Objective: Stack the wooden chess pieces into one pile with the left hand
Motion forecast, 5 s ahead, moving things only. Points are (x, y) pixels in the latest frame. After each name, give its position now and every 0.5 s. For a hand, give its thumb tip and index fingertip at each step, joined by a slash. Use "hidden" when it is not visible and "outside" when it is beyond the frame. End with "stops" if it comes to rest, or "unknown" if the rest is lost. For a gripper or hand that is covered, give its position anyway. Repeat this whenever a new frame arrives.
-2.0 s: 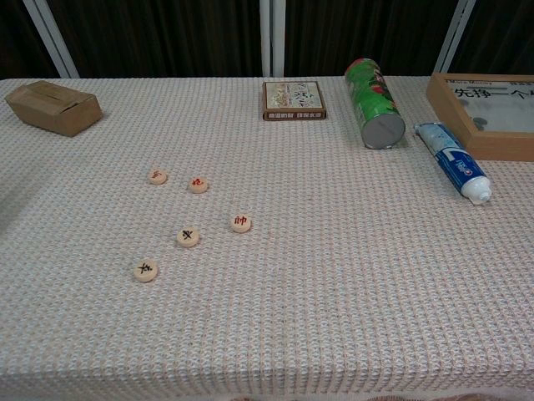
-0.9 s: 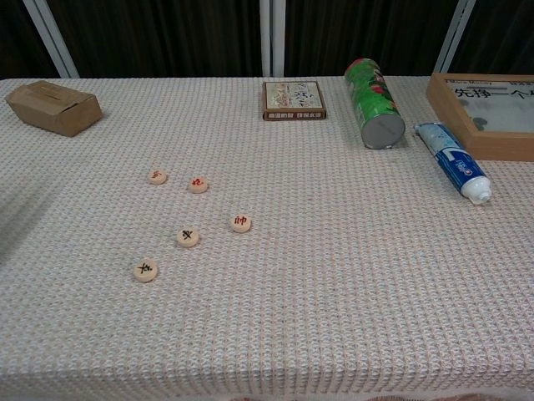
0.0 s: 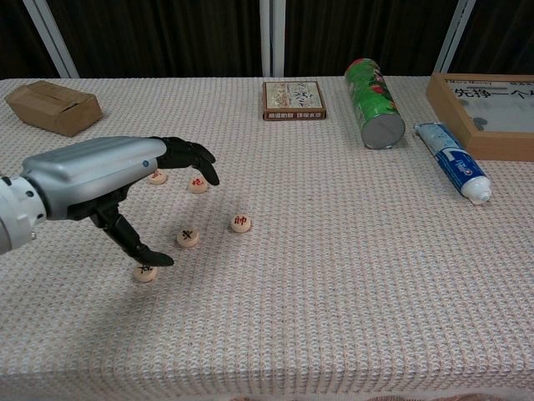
wooden chess piece with black character: (188, 237) (188, 237) (188, 237) (188, 237) (184, 236) (173, 184) (155, 168) (154, 171) stops
left robot hand: (173, 262)/(217, 184) (181, 251)/(204, 209) (185, 256)/(208, 218) (190, 251)/(202, 229) (188, 250)/(193, 227) (175, 197)/(181, 176) (158, 179)/(163, 160) (157, 182)/(161, 164) (157, 184)/(162, 167) (158, 182)/(166, 163) (178, 182)/(191, 159)

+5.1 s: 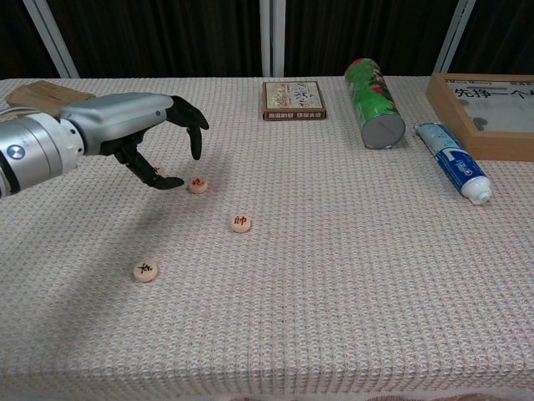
wooden chess piece with red character: (198, 185) (198, 185) (198, 185) (197, 186) (188, 167) (161, 163) (158, 166) (155, 166) (155, 165) (155, 165) hidden
left robot hand: (183, 182)/(197, 159) (192, 192)/(204, 170) (194, 197)/(204, 177) (195, 195)/(204, 180) (185, 175)/(194, 160) (160, 171)/(168, 156) (157, 175)/(165, 160) (153, 175)/(163, 158) (154, 172)/(173, 149) (174, 180)/(198, 149) (217, 224)/(243, 195)

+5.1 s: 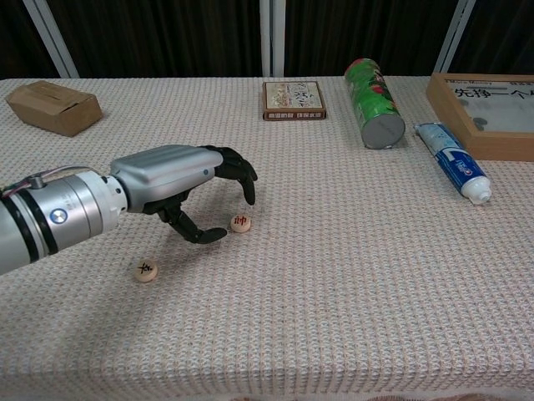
wooden chess piece with red character: (241, 223) (241, 223) (234, 225) (200, 186) (163, 154) (154, 154) (156, 160) stops
left robot hand: (226, 232)/(252, 204) (234, 237)/(251, 218) (231, 235)/(243, 220) (198, 196)/(208, 181) (161, 163)/(171, 148) (151, 163)/(161, 149) (154, 168)/(163, 154) (152, 169)/(162, 155) (150, 170)/(169, 146) (147, 174)/(172, 143) (147, 179)/(168, 156)

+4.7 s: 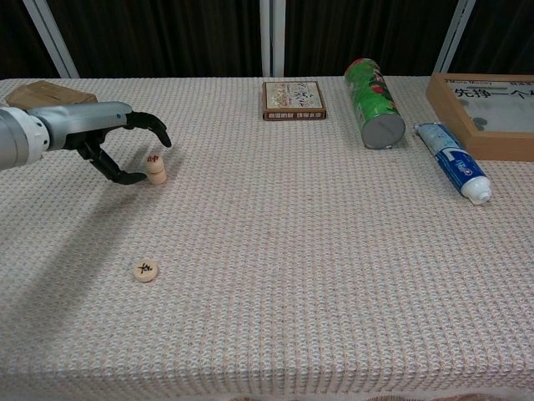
left robot hand: (146, 176)/(169, 146) (147, 180)/(167, 159) (145, 182)/(165, 162) (145, 183)/(165, 163) (146, 184)/(165, 164) (148, 180)/(172, 145) (151, 175)/(178, 129) (152, 172)/(179, 126) (150, 170)/(178, 122) (132, 185)/(165, 135) (96, 247)/(141, 194)

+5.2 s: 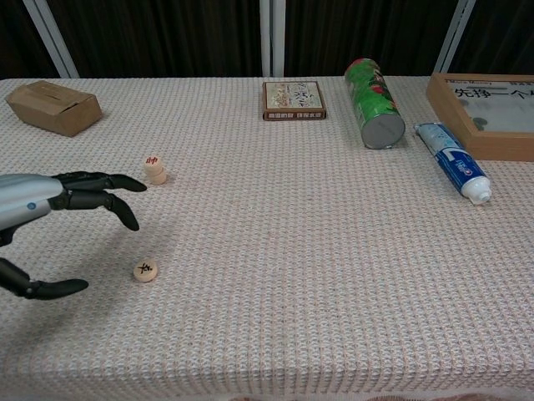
wooden chess piece with black character: (145, 271) (145, 271) (145, 271) (144, 273) (136, 269) (122, 253) (96, 170) (126, 148) (137, 155) (143, 155) (146, 156)
left robot hand: (88, 284)/(137, 230) (130, 291)/(170, 249) (130, 285)/(160, 253) (131, 286)/(154, 264) (129, 280)/(147, 261) (116, 267)/(131, 243) (92, 183)/(104, 160) (124, 157)/(131, 140) (133, 164)/(141, 147) (141, 164)/(147, 148) (144, 164)/(150, 148)

